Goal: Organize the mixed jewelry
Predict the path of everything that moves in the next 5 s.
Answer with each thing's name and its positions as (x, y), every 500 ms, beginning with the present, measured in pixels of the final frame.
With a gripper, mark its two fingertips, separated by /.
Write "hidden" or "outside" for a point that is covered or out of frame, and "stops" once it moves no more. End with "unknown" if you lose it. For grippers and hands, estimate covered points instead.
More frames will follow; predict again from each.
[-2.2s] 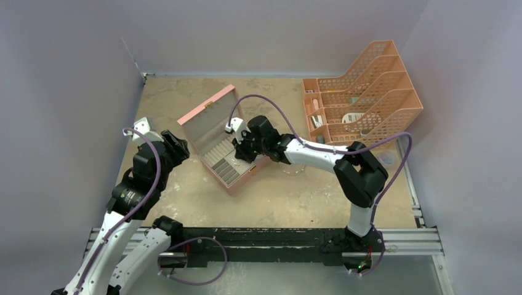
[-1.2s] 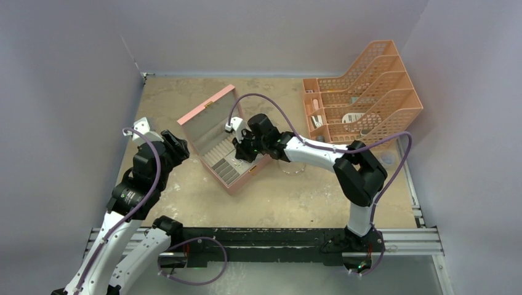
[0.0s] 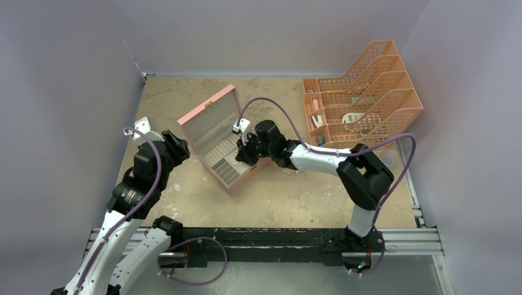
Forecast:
robot's left gripper: (173, 147)/(185, 141) (173, 147)/(185, 141) (173, 147)/(185, 141) (173, 147)/(185, 141) (173, 147)/(185, 141) (173, 147)/(185, 141) (173, 147)/(185, 141) (174, 147)/(186, 142) (184, 144)/(197, 141) (200, 117)/(216, 118) (197, 100)/(214, 101)
robot's right gripper: (236, 158)/(236, 158) (237, 156)/(237, 156) (236, 155)/(236, 155) (237, 155)/(237, 155) (238, 155)/(238, 155) (238, 155)/(238, 155) (238, 155)/(238, 155) (239, 156)/(239, 156) (243, 147)/(243, 147) (257, 163)/(257, 163) (251, 159)/(251, 159)

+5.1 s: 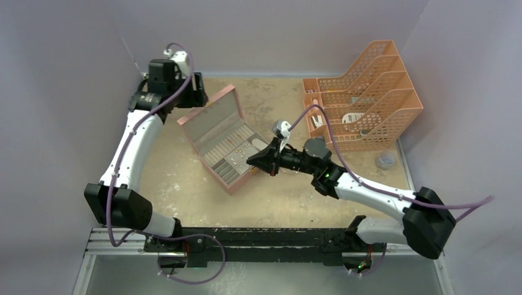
pink jewelry box: (224, 139) (224, 139) (225, 139) (229, 142) (231, 142) (229, 138) (227, 141) (223, 160) (221, 172) stops
robot's left gripper: (190, 98)/(207, 98) (164, 121)/(180, 117) (191, 164)/(200, 157) (204, 160)/(212, 155) (189, 146)/(201, 139) (185, 139)/(195, 133) (185, 131)/(187, 130) (182, 142)/(184, 142) (185, 148)/(195, 143) (185, 161)/(195, 156) (186, 181)/(195, 173)
robot's right gripper: (247, 159)/(247, 159) (243, 146)/(243, 146) (241, 144)/(241, 144) (238, 141)/(238, 141) (239, 141)/(239, 141) (239, 141)/(239, 141) (239, 143)/(239, 143) (240, 151)/(240, 151) (239, 164)/(239, 164) (229, 178)/(229, 178) (220, 186)/(220, 186)

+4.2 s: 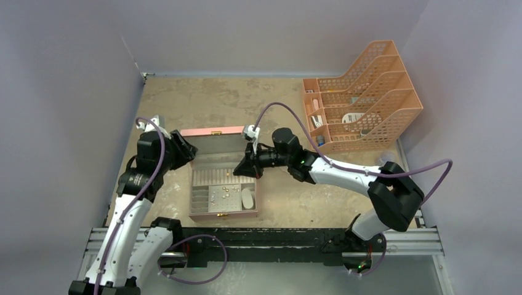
robot's left gripper: (185, 154)/(196, 148) (182, 169)/(192, 162) (186, 188)/(194, 180) (182, 194)/(190, 184) stops
robot's right gripper: (234, 172)/(234, 172) (224, 182)/(224, 182) (219, 187)/(219, 187) stops

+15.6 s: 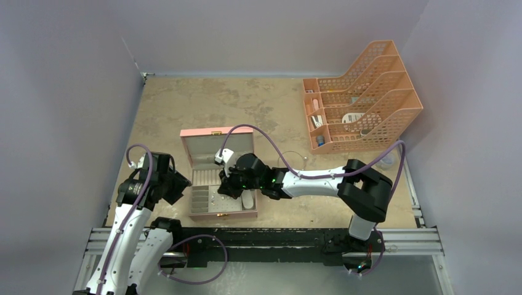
robot's right gripper: (218, 190)/(218, 190) (219, 191)/(219, 191) (219, 189)/(219, 189) (219, 191)/(219, 191) (219, 192)/(219, 192) (220, 191)/(220, 191) (219, 192)/(219, 192) (220, 193)/(220, 193) (220, 193)/(221, 192) (225, 188)/(229, 182) (238, 160)/(247, 156)

